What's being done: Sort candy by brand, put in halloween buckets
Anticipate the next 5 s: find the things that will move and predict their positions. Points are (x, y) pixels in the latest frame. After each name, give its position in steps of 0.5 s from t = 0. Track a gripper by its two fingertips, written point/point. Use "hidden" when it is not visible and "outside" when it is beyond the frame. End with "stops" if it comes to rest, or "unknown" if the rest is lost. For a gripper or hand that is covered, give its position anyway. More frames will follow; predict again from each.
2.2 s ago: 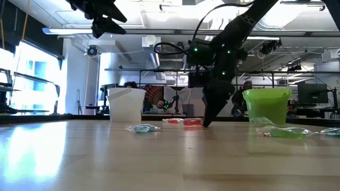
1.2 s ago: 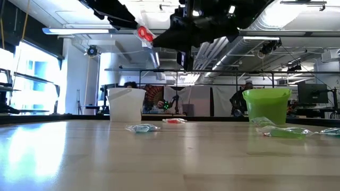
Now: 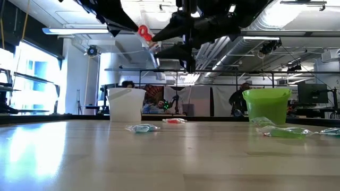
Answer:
red wrapped candy: (146, 35) (138, 55) (130, 75) (125, 88) hidden hidden hidden hidden hidden hidden hidden
robot's left gripper: (138, 31)/(138, 31) (122, 49)/(122, 49) (122, 74)/(122, 74) (123, 87)/(123, 87) (124, 76)/(125, 75) (120, 54)/(119, 51) (70, 40)/(64, 31) outside outside outside outside
robot's right gripper: (153, 41)/(155, 55) (153, 46)/(157, 60) (153, 46)/(157, 60) (153, 47)/(157, 61) (153, 48)/(157, 61) (153, 47)/(156, 61) (155, 49)/(158, 62) (159, 53)/(161, 66) stops

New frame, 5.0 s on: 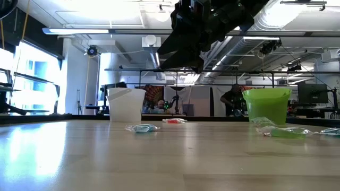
red wrapped candy: hidden hidden (40, 38) (112, 48) (128, 66) (127, 78) (126, 84) hidden hidden hidden hidden
robot's left gripper: outside outside (32, 37)/(32, 37) (112, 53)/(112, 53) (125, 72)/(125, 72) (122, 84)/(122, 84) (122, 88)/(122, 87) (133, 77)/(136, 75) (142, 53)/(145, 49) (138, 40)/(141, 34) (137, 37)/(140, 32)
robot's right gripper: (159, 53)/(162, 66) (162, 57)/(165, 70) (170, 70)/(171, 75) (172, 77)/(172, 77) (172, 78)/(172, 78) (174, 80)/(174, 80) (174, 82)/(174, 82) (174, 83)/(178, 87) (170, 81)/(175, 85) (177, 110)/(186, 111) (178, 123)/(185, 124)

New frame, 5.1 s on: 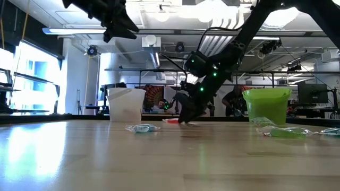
red wrapped candy: (173, 121) (172, 121) (170, 121) (167, 121) (164, 120) hidden hidden hidden hidden hidden hidden
robot's left gripper: (137, 38)/(139, 32) (131, 36)/(132, 33) (123, 36)/(123, 34) (122, 37)/(122, 35) (121, 38)/(121, 37) (116, 32)/(117, 31) (109, 22)/(110, 21) stops
robot's right gripper: (180, 123)/(185, 124) (178, 113)/(178, 113) (161, 102)/(167, 103) (166, 121)/(176, 121) (169, 120)/(170, 120) (138, 77)/(138, 77) (132, 86)/(132, 86) (129, 78)/(138, 82) (152, 77)/(152, 77) (161, 85)/(161, 85) (225, 72)/(225, 72)

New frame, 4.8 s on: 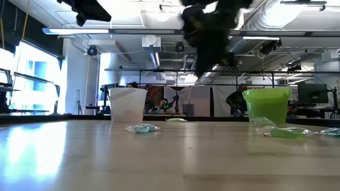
green wrapped candy: (262, 123) (262, 123) (262, 123) (262, 123) (262, 123) (262, 123) (262, 123) (261, 123) (234, 106) (199, 87) (159, 79)
robot's left gripper: (111, 21)/(111, 20) (111, 21)/(111, 20) (111, 22)/(111, 21) (111, 23)/(112, 22) (112, 24)/(112, 22) (115, 29)/(115, 28) (115, 29)/(115, 28) (114, 30)/(115, 29) (112, 32)/(113, 31) (108, 35)/(108, 34) (102, 24)/(102, 23)
robot's right gripper: (195, 76)/(195, 76) (268, 67)/(268, 67) (333, 57)/(330, 70) (322, 93)/(319, 101) (283, 110)/(298, 112) (258, 111)/(278, 113) (255, 113)/(273, 114) (251, 127)/(270, 128) (253, 124)/(254, 124) (194, 82)/(194, 82) (155, 69)/(155, 69)

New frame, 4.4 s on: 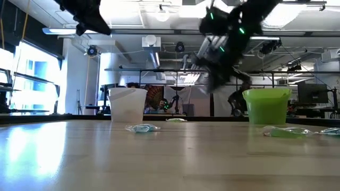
green wrapped candy: (207, 89) (167, 80) (126, 72) hidden hidden hidden hidden hidden hidden hidden hidden
robot's left gripper: (110, 34)/(111, 33) (103, 25)/(103, 24) (101, 22)/(101, 21) (101, 23)/(102, 21) (103, 25)/(103, 23) (103, 24)/(104, 22) (109, 24)/(109, 23) (127, 36)/(127, 34) (136, 72)/(137, 70) (133, 112)/(143, 107) (139, 131)/(152, 126)
robot's right gripper: (209, 96)/(210, 96) (161, 66)/(161, 66) (130, 72)/(130, 72) (127, 77)/(134, 81) (140, 73)/(144, 75) (140, 82)/(140, 82) (165, 65)/(165, 65) (214, 61)/(214, 61) (229, 56)/(229, 56) (231, 58)/(231, 58) (233, 60)/(233, 60)

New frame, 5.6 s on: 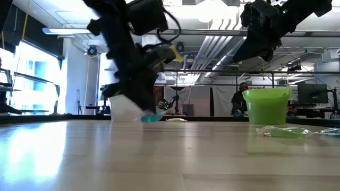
teal wrapped candy: (151, 117) (156, 75) (146, 68) (131, 71) (127, 83) hidden hidden hidden hidden hidden hidden
robot's left gripper: (153, 115)/(153, 115) (160, 71)/(160, 71) (144, 63)/(144, 63) (131, 70)/(131, 70) (128, 84)/(128, 84) (127, 84)/(129, 84) (129, 81)/(130, 80) (143, 58)/(143, 58) (105, 36)/(105, 36) (28, 43)/(28, 43) outside

